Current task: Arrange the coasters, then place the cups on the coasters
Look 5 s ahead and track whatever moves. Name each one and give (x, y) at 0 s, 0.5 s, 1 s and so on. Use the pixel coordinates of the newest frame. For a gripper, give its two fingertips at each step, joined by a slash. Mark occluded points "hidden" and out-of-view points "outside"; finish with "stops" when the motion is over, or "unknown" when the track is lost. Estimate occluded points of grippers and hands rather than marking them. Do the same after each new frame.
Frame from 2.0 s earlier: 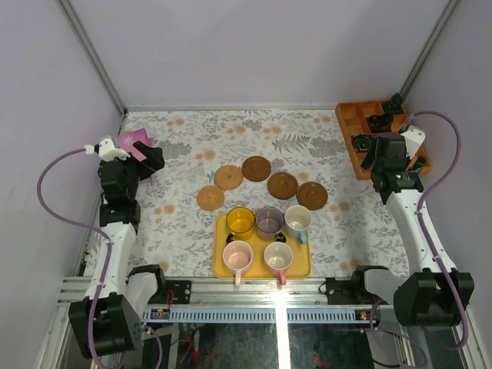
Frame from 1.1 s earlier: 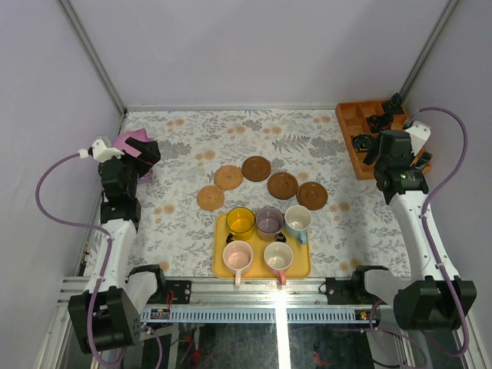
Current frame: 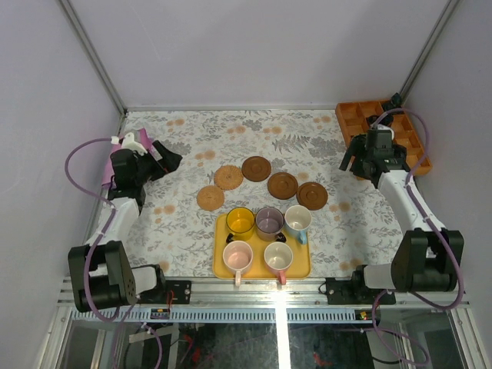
light woven coaster: (211, 198) (211, 198) (211, 198) (211, 198) (211, 195) (211, 177) (211, 170) (210, 169) (210, 168) (207, 171) (201, 175)
light woven coaster: (228, 177) (228, 177) (228, 177) (228, 177) (229, 174) (231, 161) (232, 155) (232, 155) (233, 155) (230, 158) (226, 162)
dark wooden coaster: (282, 185) (282, 185) (282, 185) (282, 185) (281, 185) (280, 185) (279, 184) (279, 184) (279, 184) (282, 175) (286, 161)
dark wooden coaster: (312, 195) (312, 195) (312, 195) (312, 195) (312, 191) (312, 170) (313, 161) stops
robot's left gripper: (162, 164)/(181, 155) (196, 170)/(196, 170) (207, 187)/(208, 187) (207, 190)/(208, 190) (207, 196)/(208, 196) (209, 180)/(210, 180) (203, 166)/(203, 165) (200, 153)/(201, 153) (231, 148)/(232, 148) (229, 159)/(230, 159) (227, 163)/(227, 163)
robot's right gripper: (344, 166)/(366, 173) (326, 179)/(326, 179) (317, 193)/(317, 193) (312, 197)/(312, 197) (309, 191)/(309, 191) (311, 171)/(311, 171) (316, 156)/(316, 156) (295, 165)/(295, 165) (285, 177)/(285, 177) (281, 175)/(281, 175) (287, 158)/(287, 158)

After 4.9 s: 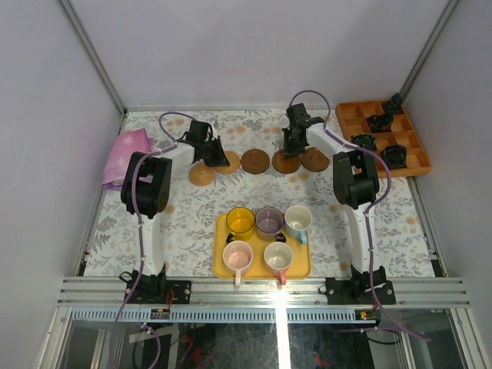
light woven coaster: (201, 175) (201, 175) (201, 175) (201, 175) (201, 175) (199, 171) (195, 161) stops
robot's left gripper: (227, 163)/(227, 163) (227, 162)/(227, 162) (221, 152)/(222, 151) (205, 158)/(206, 158) (203, 176)/(204, 176) (200, 172)/(201, 172) (198, 165)/(198, 164) (199, 159)/(199, 159) (225, 159)/(225, 159) stops
robot's right gripper: (287, 158)/(287, 158) (287, 157)/(287, 157) (293, 127)/(294, 127) (299, 92)/(326, 92) (310, 116)/(312, 116) (311, 119)/(311, 119) (312, 121)/(312, 121) (311, 121)/(311, 121) (311, 124)/(311, 124) (310, 130)/(310, 130) (309, 132)/(309, 132)

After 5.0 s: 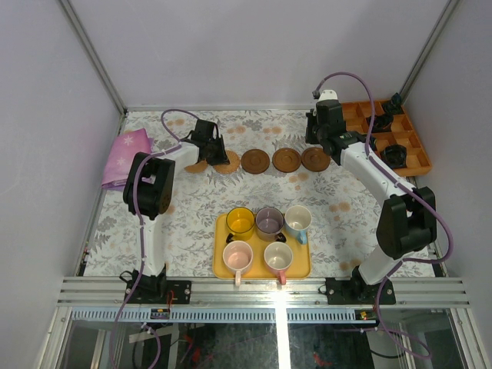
robot's left gripper: (226, 161)/(226, 161) (224, 161)/(225, 160) (224, 151)/(229, 150) (225, 156)/(231, 155) (224, 156)/(230, 154) (223, 156)/(229, 155) stops
robot's right gripper: (309, 133)/(309, 133) (309, 133)/(309, 133) (309, 134)/(309, 134) (310, 140)/(310, 140) (300, 153)/(300, 153) (293, 158)/(293, 158) (289, 161)/(289, 161) (284, 161)/(284, 161) (282, 161)/(282, 161) (283, 150)/(283, 150) (293, 148)/(304, 147)

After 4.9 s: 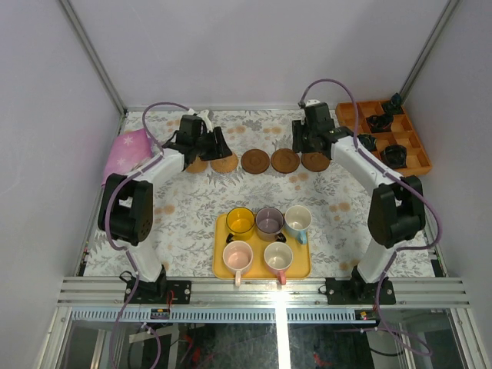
light blue mug: (298, 222) (298, 222) (298, 222) (298, 222) (298, 222) (298, 220) hidden hidden hidden (327, 141) (323, 141)
robot's left gripper: (220, 154)/(230, 152) (217, 164)/(229, 163) (216, 168)/(229, 167) (215, 168)/(229, 167) (213, 171)/(228, 170) (213, 171)/(228, 170) (212, 170)/(227, 169) (208, 167)/(224, 166) (212, 155)/(227, 153) (213, 150)/(228, 146) (211, 145)/(226, 141)
robot's right gripper: (293, 148)/(304, 147) (302, 182)/(320, 180) (301, 215)/(326, 211) (295, 235)/(320, 229) (297, 238)/(313, 234) (301, 237)/(303, 236) (306, 231)/(309, 230) (316, 203)/(319, 202) (331, 175)/(334, 174) (326, 155)/(329, 155) (319, 155)/(322, 155)

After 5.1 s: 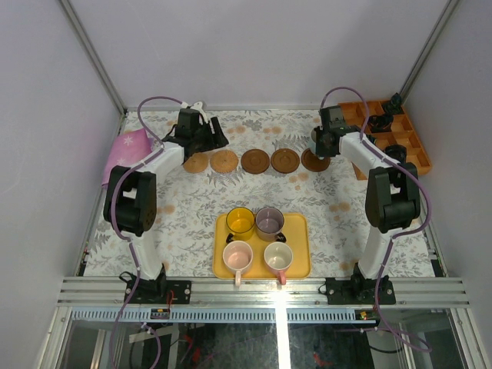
light blue mug: (323, 141) (321, 147) (321, 149) (322, 149) (323, 149) (324, 148) (322, 150) stops
robot's left gripper: (211, 145)/(226, 141) (211, 145)/(226, 141) (211, 145)/(226, 142) (212, 146)/(226, 142) (212, 147)/(227, 143) (212, 148)/(227, 144) (212, 149)/(227, 145) (212, 149)/(227, 145) (212, 149)/(227, 145) (210, 150)/(225, 146) (208, 158)/(223, 156)
robot's right gripper: (320, 155)/(322, 155) (318, 160)/(321, 160) (318, 163)/(321, 163) (318, 163)/(321, 163) (321, 165)/(324, 165) (322, 162)/(324, 162) (320, 163)/(323, 163) (319, 167)/(322, 167) (313, 166)/(328, 167) (316, 169)/(335, 170) (294, 203)/(312, 200)

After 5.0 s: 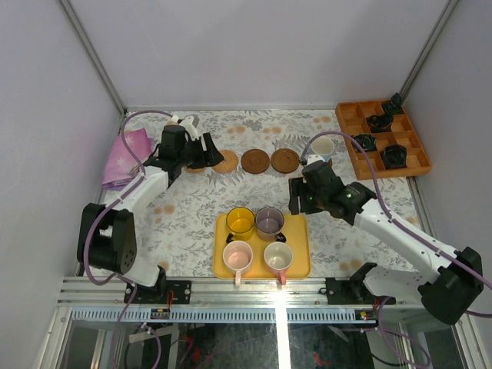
purple mug with black handle: (270, 223) (270, 223) (270, 223) (269, 221) (276, 214) (286, 171) (290, 157) (287, 153) stops
robot's right gripper: (289, 207)/(307, 204) (272, 230)/(289, 223) (268, 241)/(286, 232) (276, 238)/(279, 237) (287, 230)/(290, 228) (291, 183)/(295, 182) (293, 170)/(297, 169) (288, 159)/(291, 158) (289, 164)/(292, 163) stops

